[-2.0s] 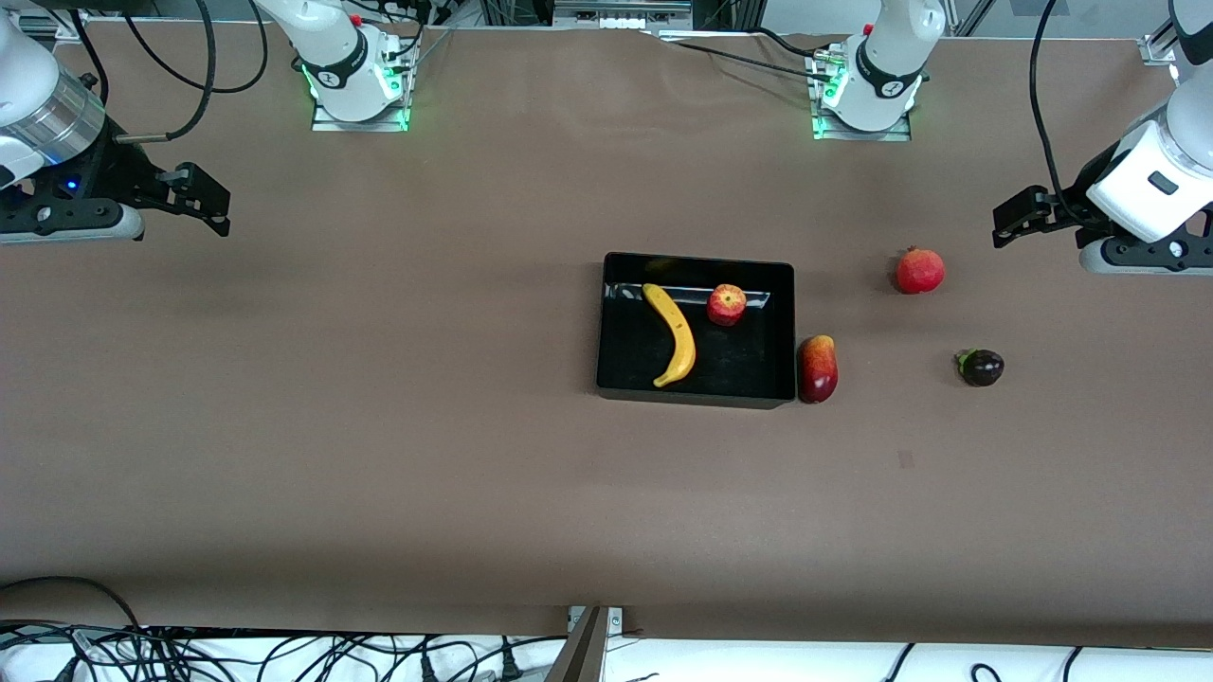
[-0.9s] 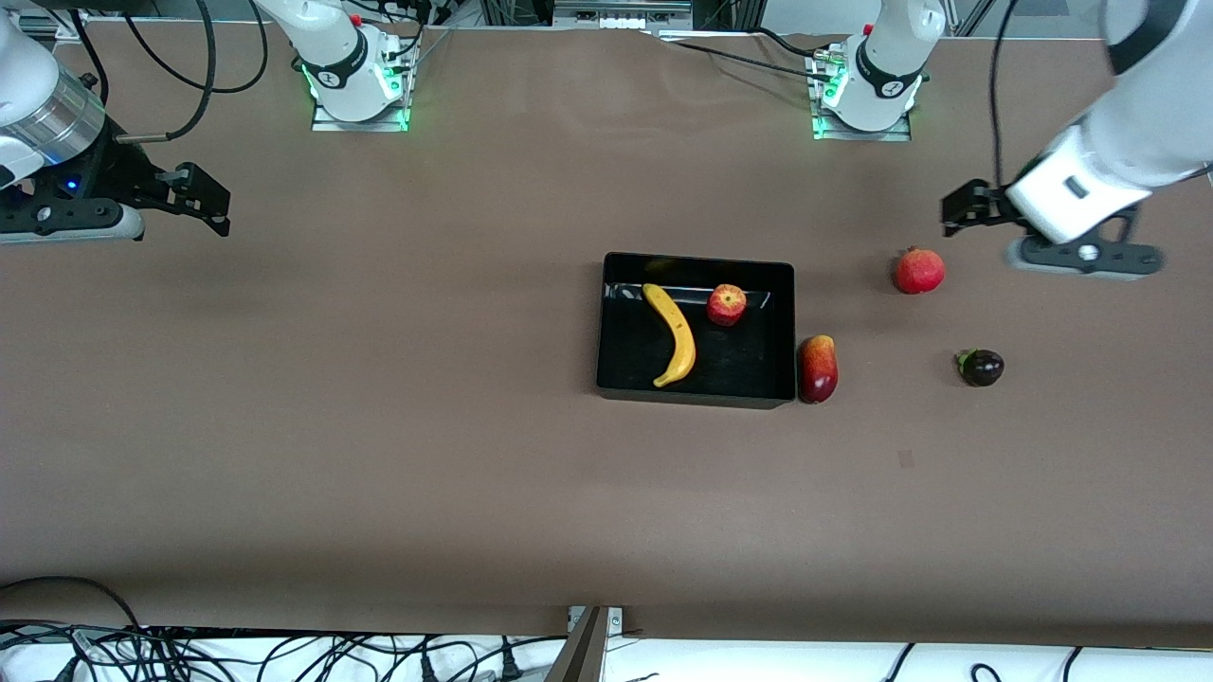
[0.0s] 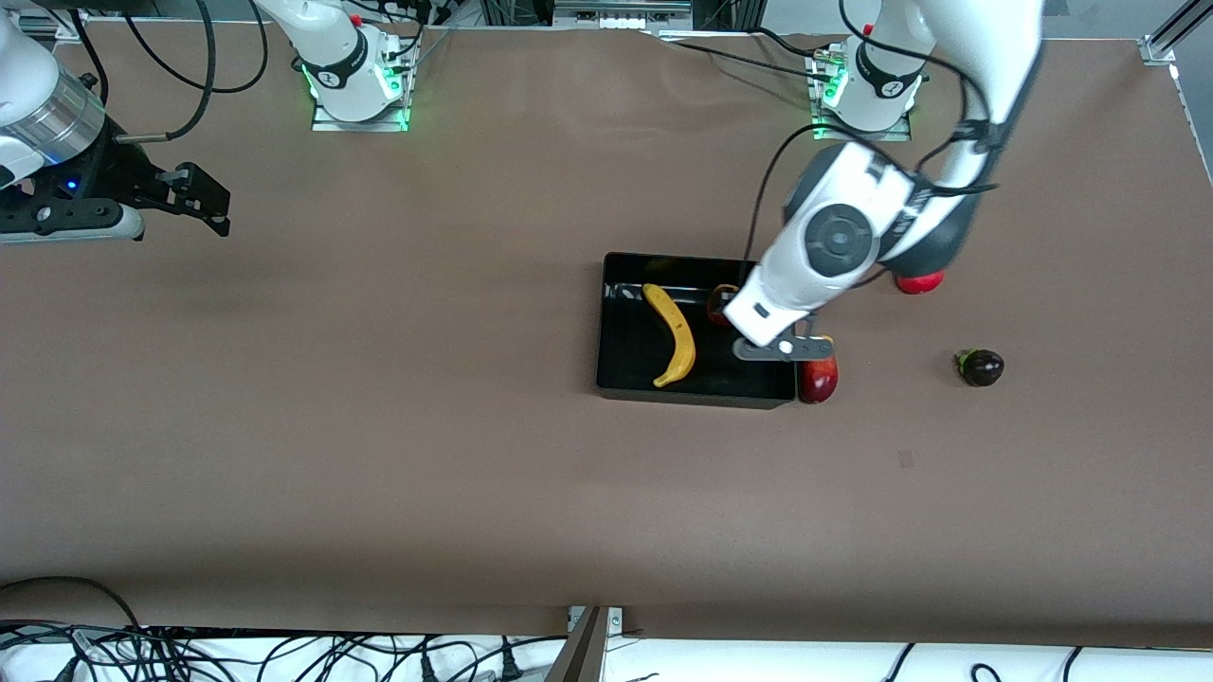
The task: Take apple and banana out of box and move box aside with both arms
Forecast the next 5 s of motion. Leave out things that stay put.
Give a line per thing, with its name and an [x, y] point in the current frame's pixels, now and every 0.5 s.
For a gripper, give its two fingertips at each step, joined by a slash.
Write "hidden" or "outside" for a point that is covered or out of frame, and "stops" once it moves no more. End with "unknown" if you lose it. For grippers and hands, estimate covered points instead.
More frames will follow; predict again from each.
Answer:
small red-yellow apple: [726, 303] [726, 303] hidden hidden hidden [868, 311] stops
robot's left gripper: [724, 311]/[780, 311] [713, 307]/[764, 309] [702, 304]/[751, 305] [708, 304]/[744, 305] [782, 297]/[825, 297] [859, 305]/[898, 310] [852, 303]/[888, 311] [852, 313]/[903, 326] [739, 302]/[795, 312] [656, 307]/[706, 313] [648, 317]/[695, 322]

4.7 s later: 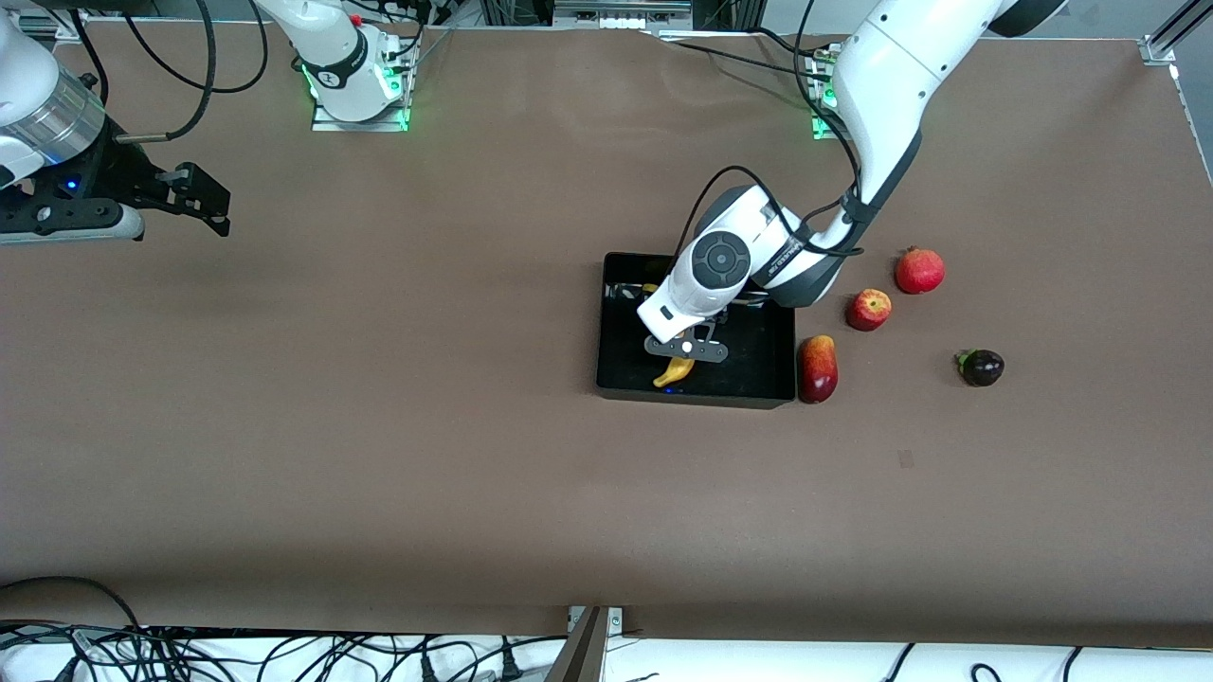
yellow banana: [675, 335] [676, 335] [676, 334] [727, 335] [819, 363] [912, 392] stops
robot's left gripper: [651, 313]/[699, 319] [650, 317]/[691, 322] [667, 324]/[684, 326] [727, 323]/[748, 323] [910, 365]/[931, 365] [914, 384]/[933, 386] [908, 396]/[943, 401] [937, 366]/[1002, 377] [997, 312]/[1069, 321] [1018, 268]/[1096, 271] [1018, 250]/[1094, 249]
robot's right gripper: [145, 235]/[223, 231] [145, 235]/[223, 231] [145, 235]/[223, 231] [145, 235]/[223, 231] [154, 234]/[231, 228] [221, 248]/[290, 238] [350, 254]/[414, 245] [517, 274]/[572, 280] [584, 282]/[632, 292] [587, 297]/[620, 302] [598, 309]/[600, 309]

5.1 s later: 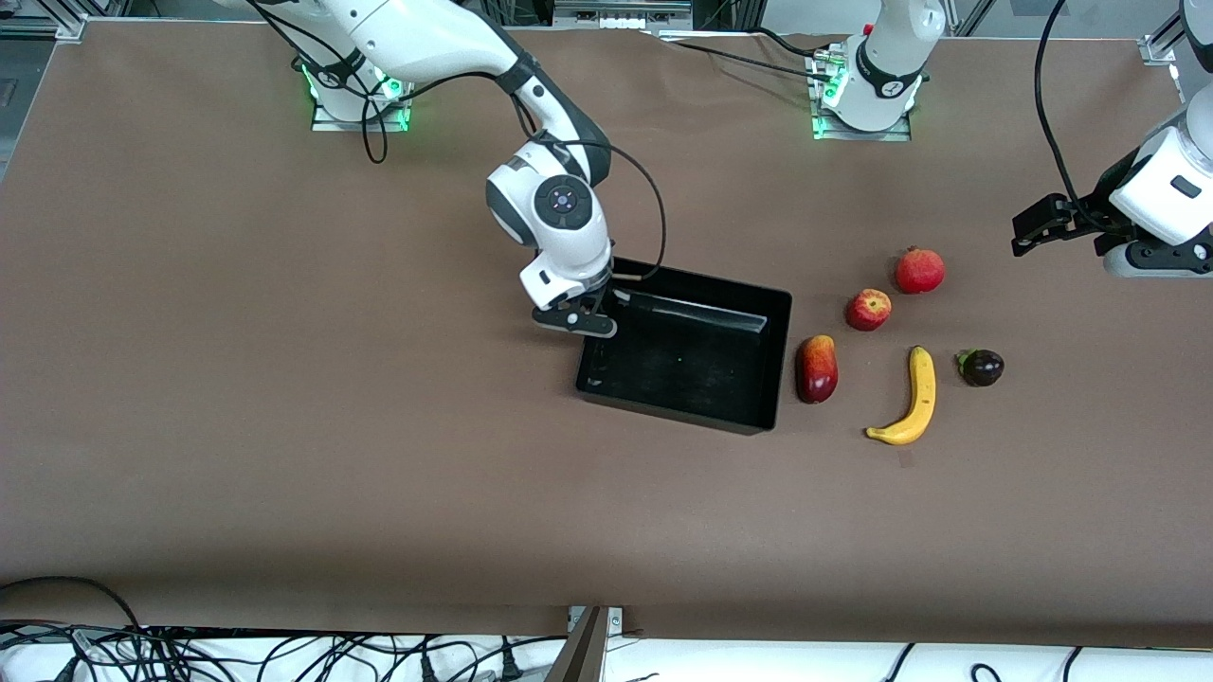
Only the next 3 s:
black rectangular box: [684, 347] [588, 359] [468, 364] [369, 357] [347, 352] stops
robot's right gripper: [595, 313]/[597, 313] [507, 335]/[509, 335] [359, 355]/[361, 354] [261, 348]/[263, 348] [267, 337]/[269, 337] [245, 340]/[268, 339] [202, 347]/[258, 337]

